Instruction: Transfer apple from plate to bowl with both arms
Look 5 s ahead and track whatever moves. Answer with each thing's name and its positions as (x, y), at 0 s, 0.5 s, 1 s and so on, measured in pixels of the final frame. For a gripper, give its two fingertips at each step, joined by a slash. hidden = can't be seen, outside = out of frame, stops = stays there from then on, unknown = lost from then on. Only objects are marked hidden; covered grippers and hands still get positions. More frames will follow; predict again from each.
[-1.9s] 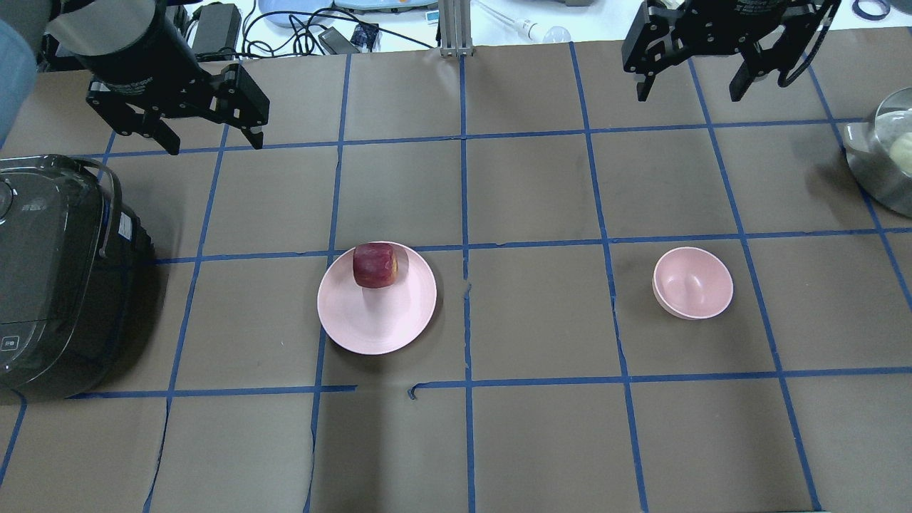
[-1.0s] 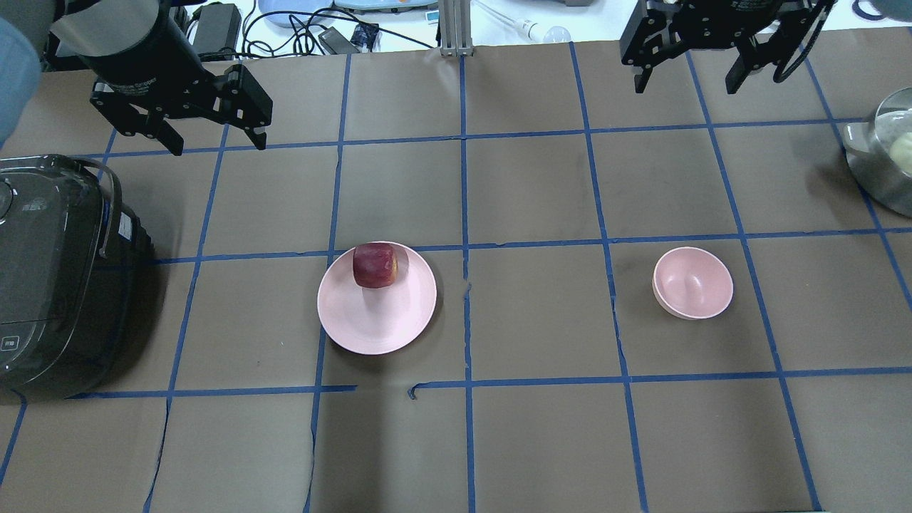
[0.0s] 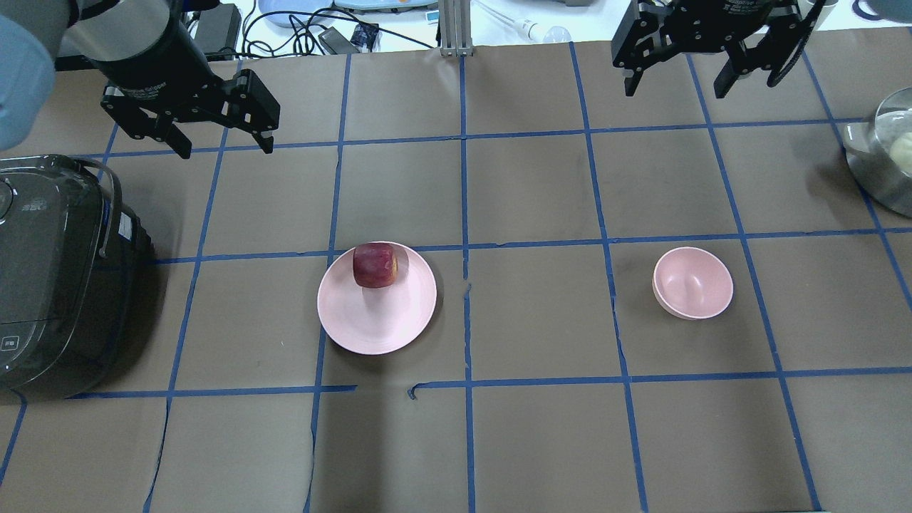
red apple: (375, 265) (375, 265) (375, 265) (375, 265) (375, 265) (375, 265) (375, 265) (375, 265) (373, 255) (369, 242) (372, 231)
small pink bowl: (693, 282) (693, 282) (693, 282) (693, 282) (693, 282) (693, 282) (689, 282) (686, 271) (648, 245) (597, 258) (558, 280)
robot's left gripper: (193, 153)/(268, 148) (203, 155)/(277, 151) (208, 152)/(282, 148) (251, 176)/(316, 171) (317, 217)/(375, 213) (341, 251)/(393, 248) (352, 256)/(403, 252) (355, 263)/(403, 261) (360, 258)/(397, 257) (351, 227)/(390, 226) (354, 228)/(394, 228)
robot's right gripper: (632, 89)/(714, 92) (632, 89)/(714, 93) (637, 93)/(718, 96) (713, 128)/(789, 134) (724, 216)/(786, 222) (693, 274)/(746, 277) (702, 284)/(726, 284) (715, 274)/(717, 274) (685, 241)/(688, 241) (608, 259)/(610, 259) (587, 281)/(590, 281)

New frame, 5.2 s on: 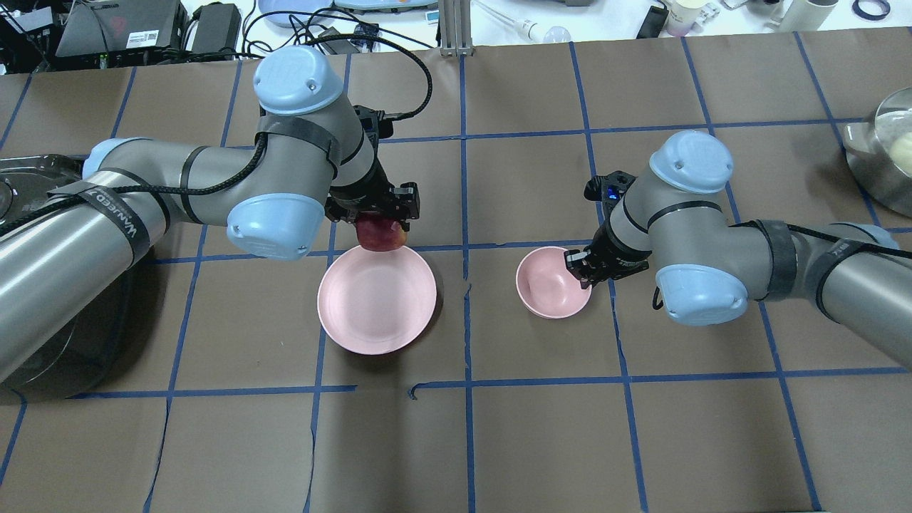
red apple: (380, 229) (406, 222) (437, 206) (491, 218) (531, 238) (553, 260) (556, 275) stops
robot's left gripper: (365, 227)/(405, 225) (392, 220)/(433, 216) (419, 206)/(460, 196) (470, 219)/(508, 201) (516, 242)/(551, 221) (534, 270)/(570, 250) (530, 280)/(565, 262) (517, 266)/(566, 240) (446, 194)/(504, 177) (285, 149)/(350, 139) (209, 158)/(281, 150)
robot's right gripper: (583, 283)/(586, 283) (572, 270)/(600, 271) (593, 213)/(649, 214) (636, 163)/(705, 163) (659, 124)/(740, 124) (668, 124)/(751, 122) stops

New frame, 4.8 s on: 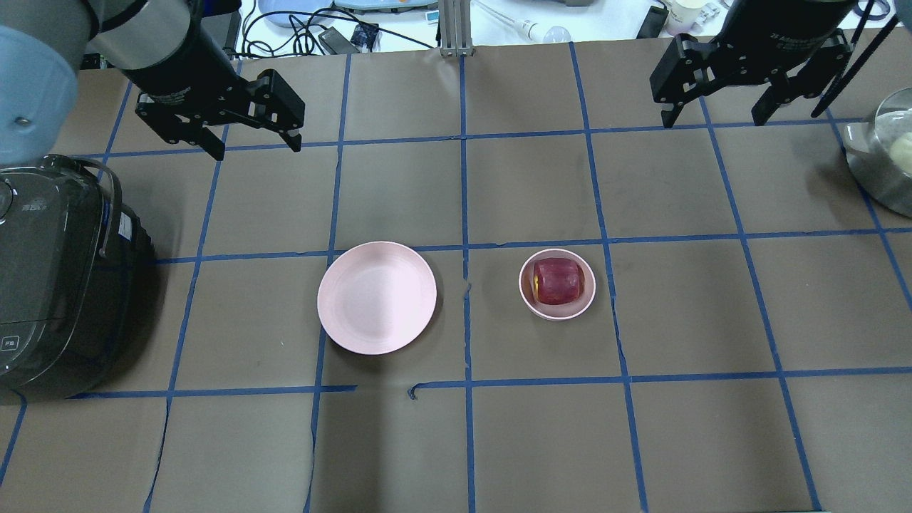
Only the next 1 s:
robot's left gripper: (221, 156)/(292, 147) (186, 163)/(262, 157) (176, 166)/(252, 161)

